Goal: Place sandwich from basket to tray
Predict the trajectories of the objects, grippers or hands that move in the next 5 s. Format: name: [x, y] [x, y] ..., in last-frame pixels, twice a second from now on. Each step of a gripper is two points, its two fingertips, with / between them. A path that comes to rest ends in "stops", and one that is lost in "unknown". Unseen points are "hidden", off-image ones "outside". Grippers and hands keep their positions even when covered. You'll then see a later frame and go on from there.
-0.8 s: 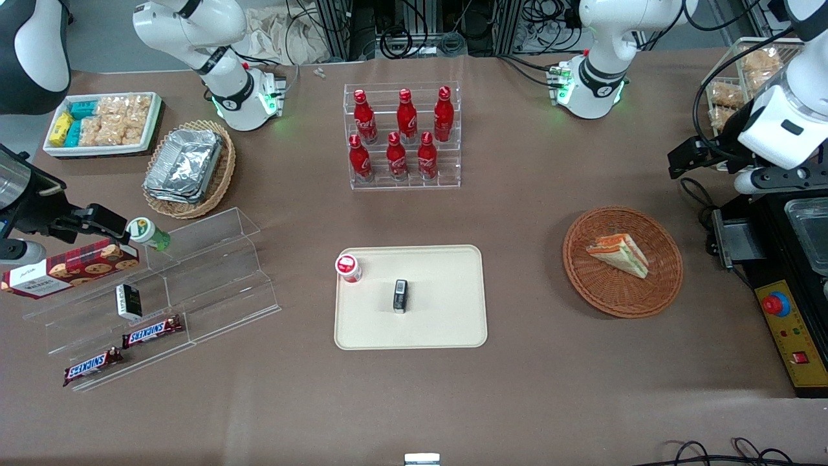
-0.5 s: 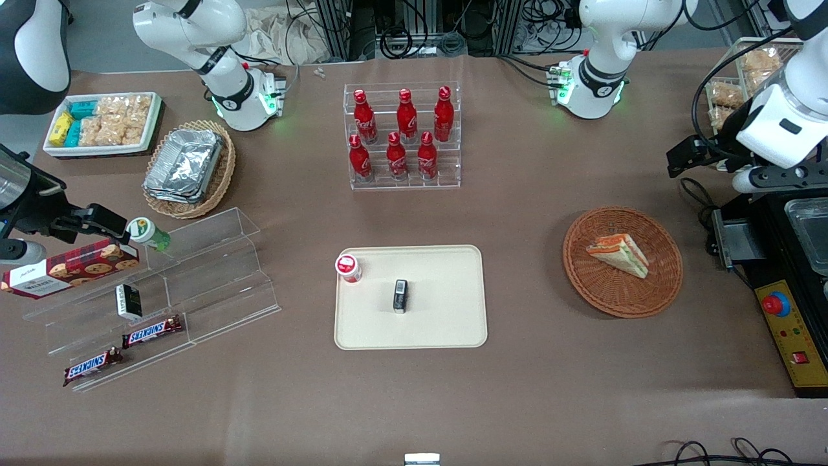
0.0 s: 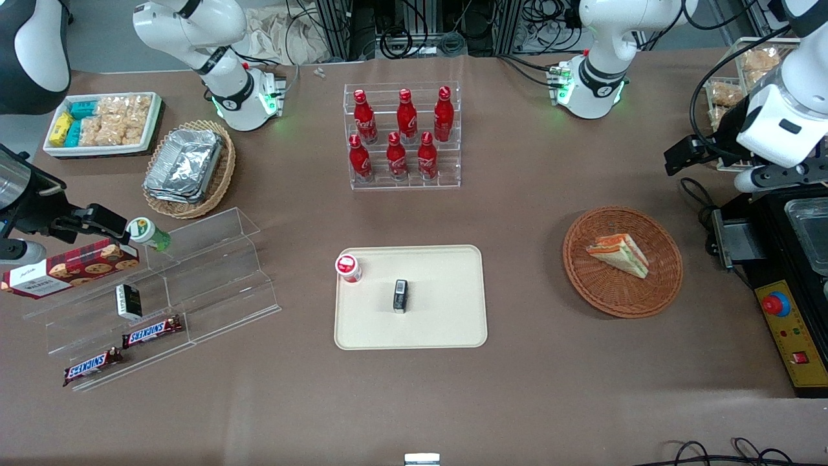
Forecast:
triangular sandwich: [620, 254] [620, 254] [620, 254] [620, 254] [620, 254] [620, 254] [620, 254] [620, 254] [621, 254] [625, 242] [624, 231]
gripper: [668, 173]/[719, 164] [675, 179]/[717, 156] [676, 209]/[701, 175] [674, 226]/[693, 191] [654, 239]/[670, 207] [639, 253]/[655, 221] [628, 261]/[643, 230] [615, 266]/[629, 237] [613, 260]/[619, 248] [631, 240]/[635, 233] [617, 229]/[624, 223]

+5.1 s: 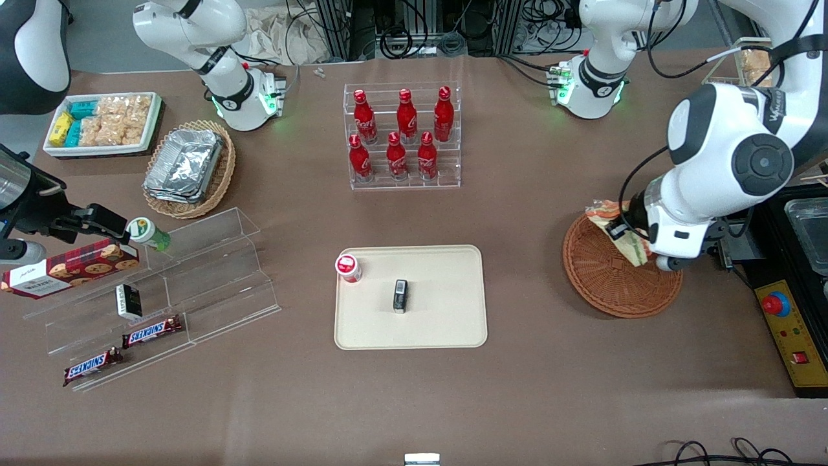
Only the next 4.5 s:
triangular sandwich: [621, 230] [573, 238] [533, 268] [494, 281] hidden hidden hidden [463, 294] stops
gripper: [612, 228]/[619, 223] [563, 227]/[572, 225] [524, 248]/[534, 248] [482, 263]/[491, 264] [466, 276]/[474, 277] [462, 283]/[469, 284] [449, 290]/[479, 290] [479, 280]/[519, 275] [547, 262]/[592, 257] [633, 224]/[684, 220]

